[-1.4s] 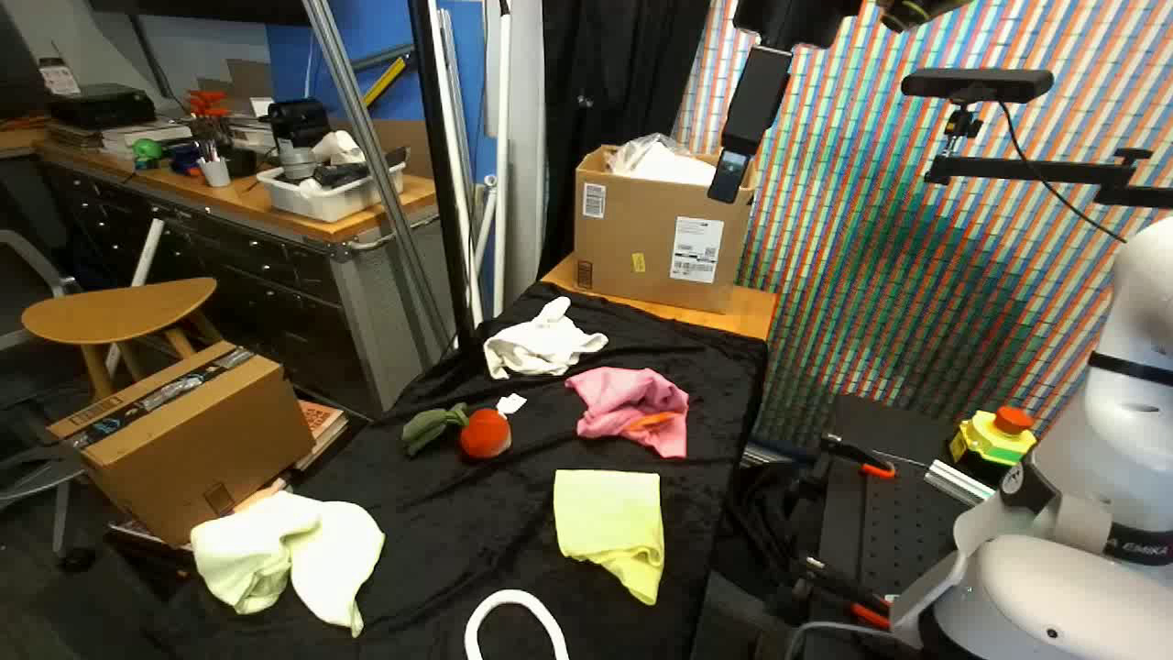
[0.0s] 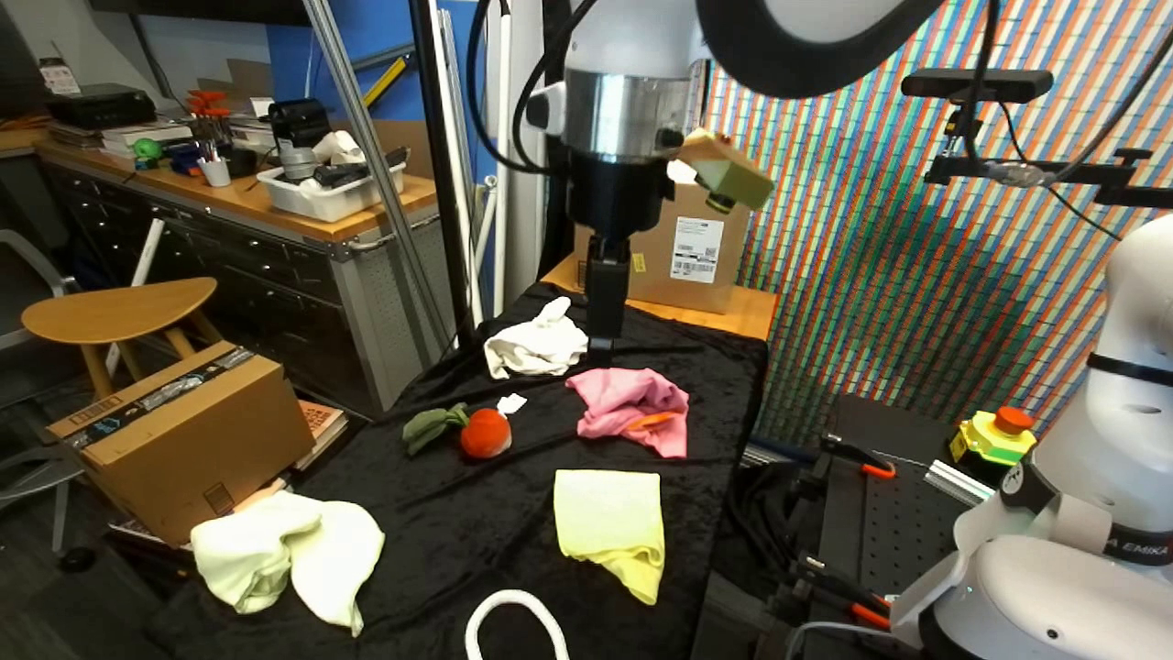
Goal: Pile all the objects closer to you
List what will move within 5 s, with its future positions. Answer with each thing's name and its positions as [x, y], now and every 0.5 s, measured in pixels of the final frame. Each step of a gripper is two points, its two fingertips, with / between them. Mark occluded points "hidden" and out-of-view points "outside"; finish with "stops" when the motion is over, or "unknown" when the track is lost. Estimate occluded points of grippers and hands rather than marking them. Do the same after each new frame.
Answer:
gripper: [600, 310]/[598, 359] [560, 392]/[588, 446] [543, 439]/[596, 485] [540, 508]/[606, 546] [525, 621]/outside outside outside outside outside outside outside

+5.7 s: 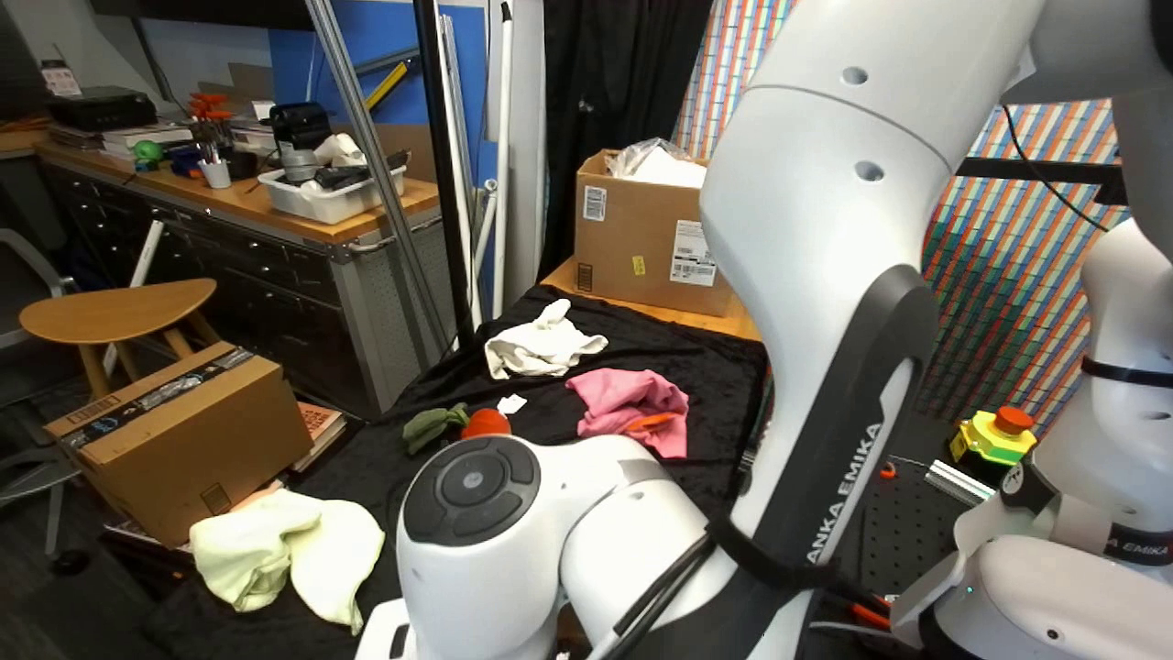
white rope: hidden [509, 590] [531, 458] [589, 305] [628, 234] [661, 230] [692, 254] [698, 295] [690, 340] [676, 364] [656, 394]
gripper: outside [459, 586]/[464, 596] [484, 358]/[484, 367] [556, 146]/[553, 151] [620, 64]/[615, 67] [663, 61]/[656, 63] [704, 101]/[698, 103] [710, 170]/[704, 174] [688, 252]/[684, 256] [645, 310]/[641, 314] [581, 344]/[578, 350]

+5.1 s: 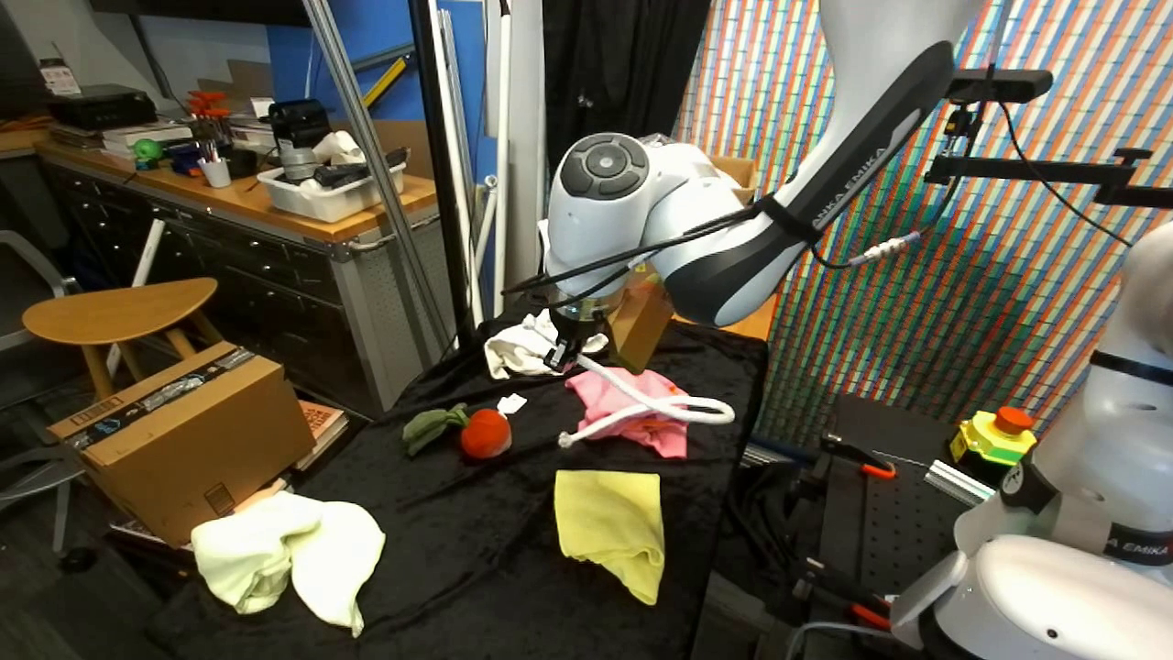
white rope: [651, 403] [651, 415] [652, 427] [653, 436] stops
gripper: [571, 354]/[568, 359] [571, 365]/[568, 369] [607, 368]/[603, 372] [623, 379]/[614, 384] [631, 363]/[600, 380] [603, 319]/[565, 341] [555, 281]/[518, 305] [539, 249]/[502, 270] [554, 262]/[520, 279] [542, 289]/[511, 306] [544, 313]/[516, 331]

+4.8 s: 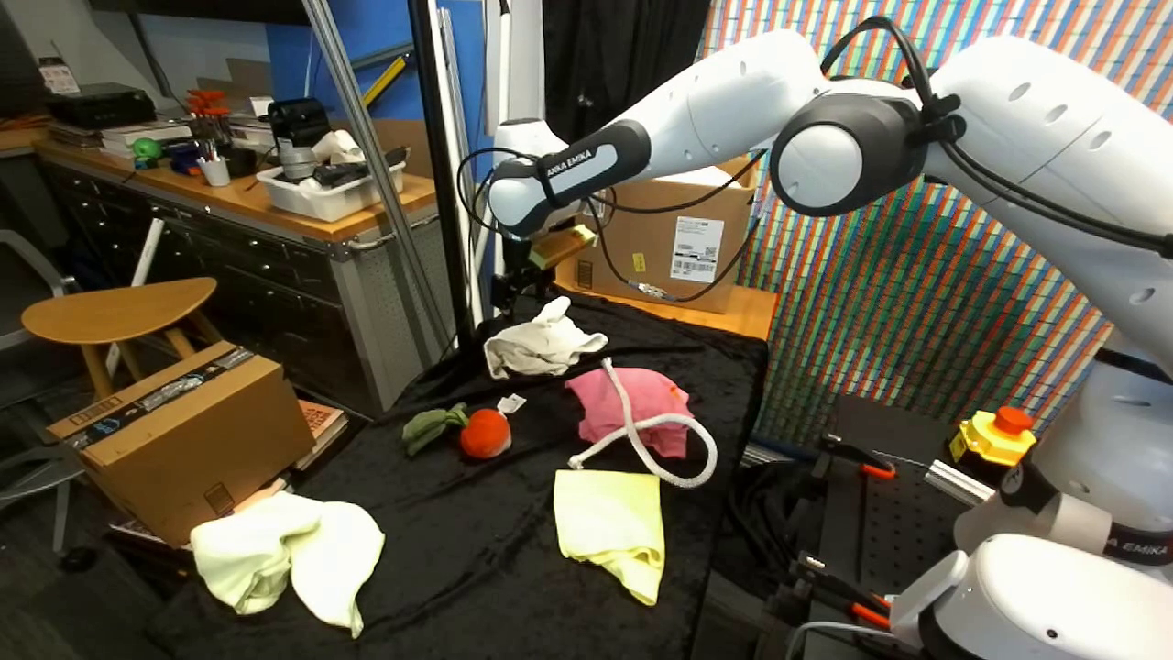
white cloth: [543, 343] [543, 343] [543, 344] [543, 345] [543, 345] [541, 346] [526, 338] [526, 311] [543, 303] [574, 305] [604, 314]
gripper: [542, 302]/[513, 321] [543, 319]/[515, 338] [549, 326]/[521, 345] [552, 342]/[525, 362] [550, 345]/[525, 363] [541, 354]/[532, 361] [522, 327]/[520, 329] [524, 277]/[521, 279] [553, 255]/[551, 256] [592, 245]/[591, 247] [620, 250]/[621, 251]

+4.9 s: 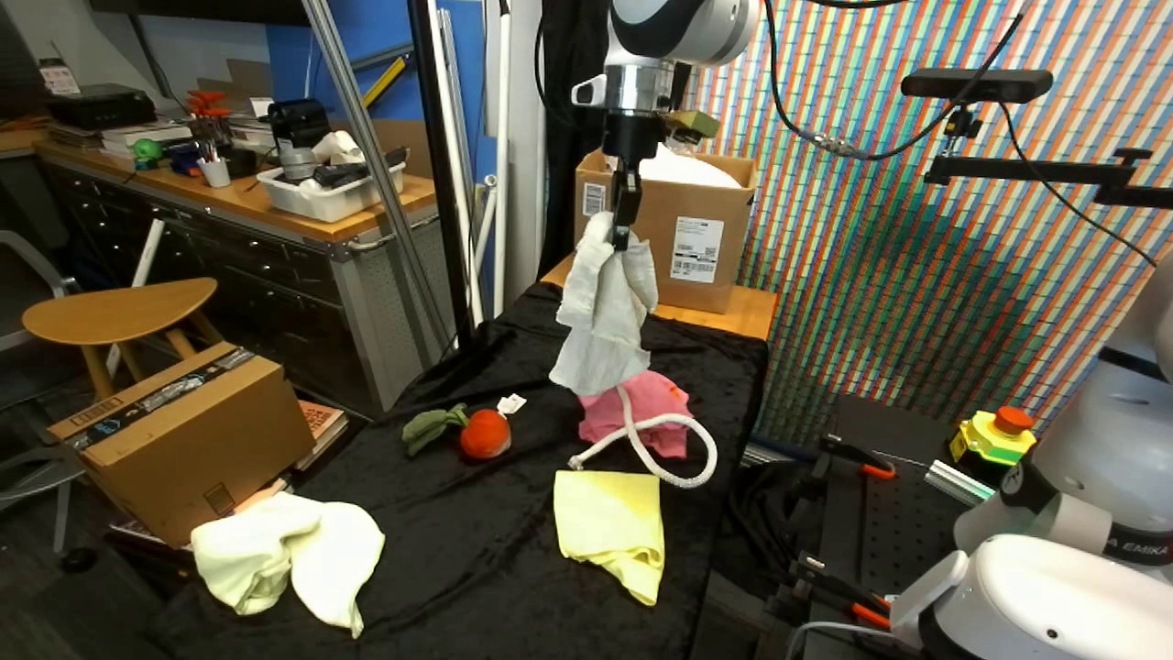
white cloth: [605, 308] [600, 351] [586, 396] stops
gripper: [620, 247]/[620, 248] [613, 268]/[614, 273] [616, 260]/[617, 274] [585, 260]/[587, 281] [524, 297]/[528, 327] [463, 331]/[477, 369] [407, 381]/[425, 424] [383, 413]/[393, 460] [393, 429]/[400, 477] [370, 448]/[367, 500] [349, 479]/[337, 537]

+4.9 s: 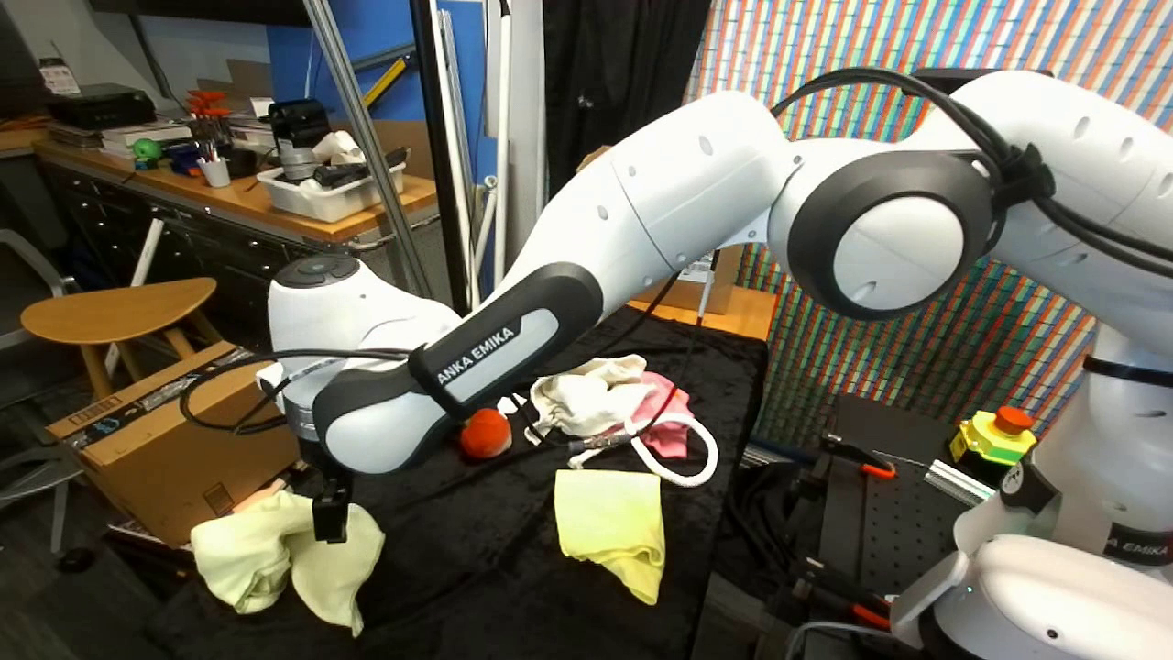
pale green cloth: [290, 554] [290, 554] [290, 554] [290, 554] [290, 553] [289, 551] [288, 537] [292, 464] [289, 306] [335, 253] [420, 242]
gripper: [351, 476]/[341, 533] [332, 494]/[315, 555] [328, 487]/[305, 547] [328, 493]/[305, 547] [320, 508]/[311, 528] [317, 510]/[315, 515] [291, 449]/[289, 452] [262, 312]/[259, 314] [265, 185]/[262, 186] [297, 117]/[294, 118] [381, 108]/[379, 109]

